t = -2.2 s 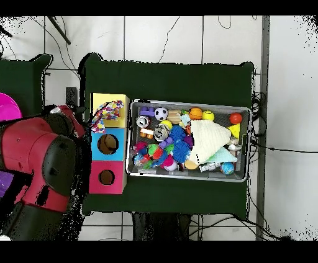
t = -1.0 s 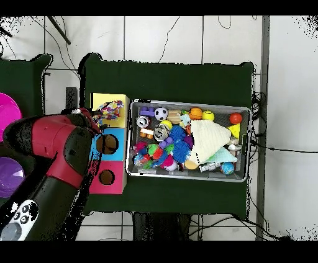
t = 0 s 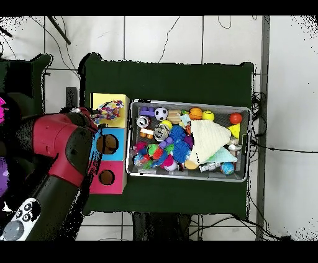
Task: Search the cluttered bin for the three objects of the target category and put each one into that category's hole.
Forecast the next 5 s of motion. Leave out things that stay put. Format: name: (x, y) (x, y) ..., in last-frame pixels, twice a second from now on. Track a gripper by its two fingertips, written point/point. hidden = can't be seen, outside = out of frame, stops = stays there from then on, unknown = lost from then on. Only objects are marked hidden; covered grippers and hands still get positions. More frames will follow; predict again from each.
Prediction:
multicolored polka-dot cloth: (106, 113) (107, 112) (108, 110) (109, 110) (110, 110) (112, 109) (114, 108) (115, 107) (113, 106) (109, 105) (106, 103)
gripper: (101, 114)/(107, 124) (101, 111)/(107, 121) (104, 111)/(104, 111) (104, 111)/(104, 111) (104, 111)/(104, 111) (108, 108)/(108, 108) (110, 106)/(110, 106) (112, 101)/(112, 101) (109, 99)/(109, 99) (105, 97)/(105, 97) (102, 101)/(102, 101)

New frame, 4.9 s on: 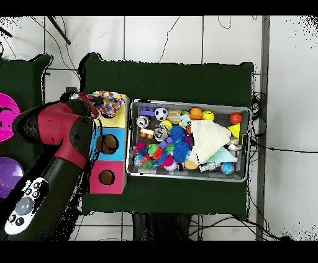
multicolored polka-dot cloth: (107, 103) (104, 103) (102, 102) (101, 102) (100, 99) (101, 96) stops
gripper: (102, 100)/(102, 100) (100, 102)/(100, 102) (95, 103)/(95, 103) (94, 104)/(94, 104) (107, 107)/(107, 107) (113, 108)/(113, 108) (114, 107)/(114, 107) (114, 108)/(114, 108) (115, 109)/(121, 119) (116, 120)/(121, 130) (119, 119)/(124, 129)

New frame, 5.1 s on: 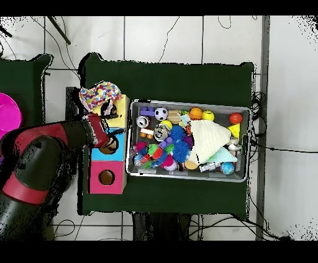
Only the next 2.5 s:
gripper: (119, 118)/(124, 129) (129, 117)/(134, 131) (145, 125)/(149, 143) (148, 116)/(153, 135) (112, 97)/(119, 113) (84, 96)/(91, 110)

